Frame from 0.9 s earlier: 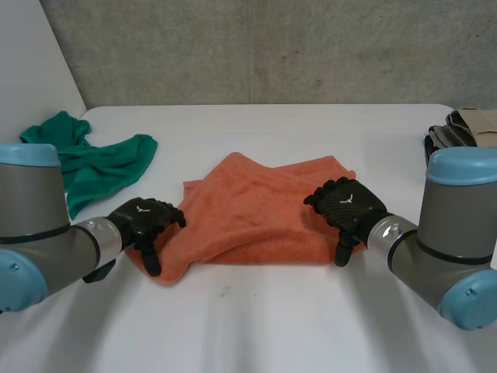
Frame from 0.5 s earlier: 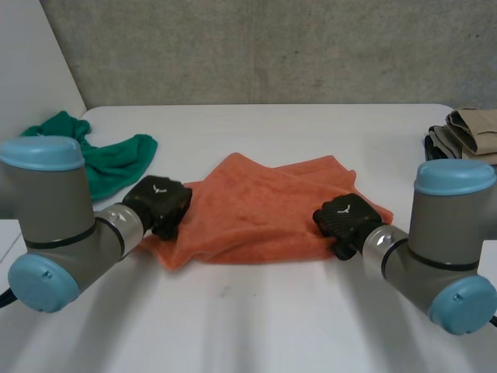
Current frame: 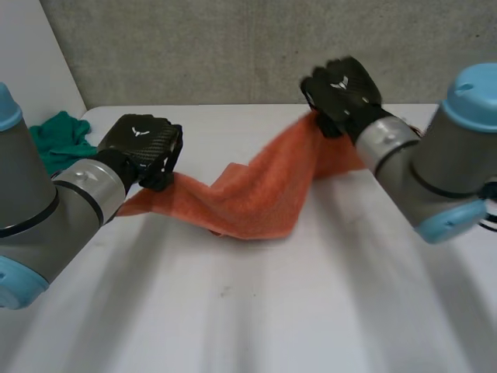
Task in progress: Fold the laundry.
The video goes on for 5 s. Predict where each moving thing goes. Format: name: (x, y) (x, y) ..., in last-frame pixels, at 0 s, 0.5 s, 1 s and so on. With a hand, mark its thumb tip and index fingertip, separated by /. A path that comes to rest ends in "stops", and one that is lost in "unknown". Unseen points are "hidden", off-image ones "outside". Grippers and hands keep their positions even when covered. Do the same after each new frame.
orange towel: (256, 186) (237, 202) (237, 202) (237, 202) (242, 194) (262, 206) (271, 207) (262, 199) (247, 203) (233, 206) (217, 204)
left robot hand: (162, 186)/(170, 173) (150, 172)/(152, 161) (154, 231)/(180, 159) (130, 270)/(162, 211) (134, 232)/(142, 218) (150, 220)/(168, 169) (173, 222)/(197, 153) (187, 227)/(205, 171) (166, 206)/(179, 164) (145, 186)/(153, 157) (129, 169)/(133, 148)
right robot hand: (329, 133)/(314, 109) (304, 172)/(290, 103) (274, 247)/(260, 204) (262, 228)/(251, 191) (268, 215)/(260, 193) (282, 179)/(264, 155) (286, 151)/(262, 122) (282, 161)/(261, 124) (288, 211)/(267, 166) (294, 261)/(274, 209) (296, 271)/(279, 227)

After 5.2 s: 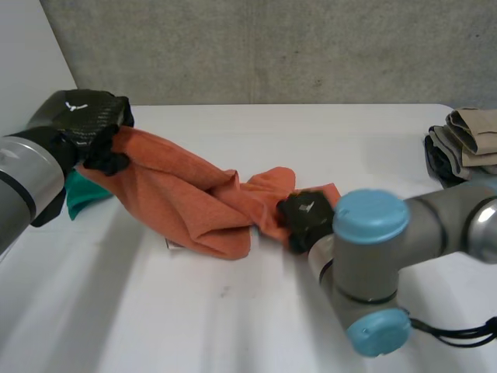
orange towel: (210, 198) (242, 181) (260, 177) (271, 181) (271, 187) (268, 206) (262, 134) (254, 76) (251, 148) (247, 177) (265, 228)
left robot hand: (123, 162)/(127, 141) (108, 127)/(121, 108) (106, 136)/(118, 118) (110, 165)/(117, 149) (112, 180)/(119, 164) (91, 230)/(106, 210) (63, 267)/(95, 240) outside (106, 172)/(117, 156) (99, 211)/(115, 189) (55, 264)/(81, 241)
right robot hand: (294, 246)/(281, 219) (392, 152)/(377, 131) (414, 159)/(397, 137) (401, 213)/(380, 185) (400, 235)/(378, 197) (437, 237)/(411, 213) (471, 277)/(427, 251) outside (393, 180)/(379, 157) (393, 209)/(378, 187) (456, 277)/(416, 251)

